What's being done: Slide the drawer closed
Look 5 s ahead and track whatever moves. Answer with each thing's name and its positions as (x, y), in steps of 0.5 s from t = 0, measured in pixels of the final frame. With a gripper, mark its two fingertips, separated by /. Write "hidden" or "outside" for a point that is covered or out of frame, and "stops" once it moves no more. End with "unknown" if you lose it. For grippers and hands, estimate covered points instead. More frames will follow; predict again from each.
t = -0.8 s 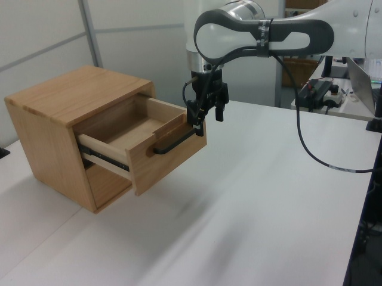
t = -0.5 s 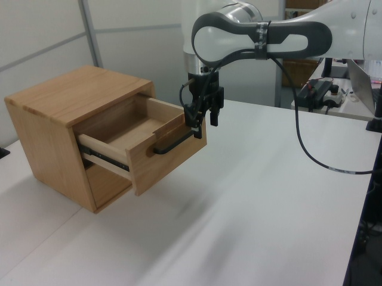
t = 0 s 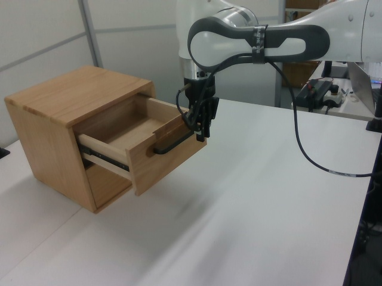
wooden drawer with black handle: (142, 139) (142, 139) (141, 139) (131, 135) (125, 132) (118, 129) (115, 127) (116, 128) (116, 128) (112, 126) (112, 126)
gripper: (205, 137)/(199, 142) (198, 155)/(198, 155) (190, 168)/(189, 168) (174, 158)/(173, 158) (153, 152)/(153, 152) (145, 130)/(145, 130) (132, 117)/(132, 117) (134, 117)/(134, 117) (143, 118)/(143, 119) (138, 124)/(138, 124) (136, 127)/(136, 127)

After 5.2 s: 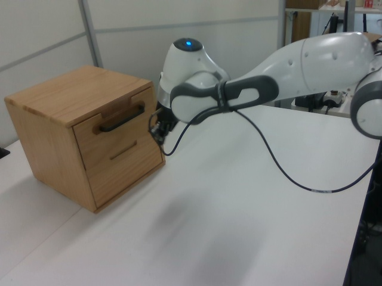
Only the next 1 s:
gripper: (154, 144)/(154, 144) (200, 129)/(199, 130) (210, 120)/(202, 129)

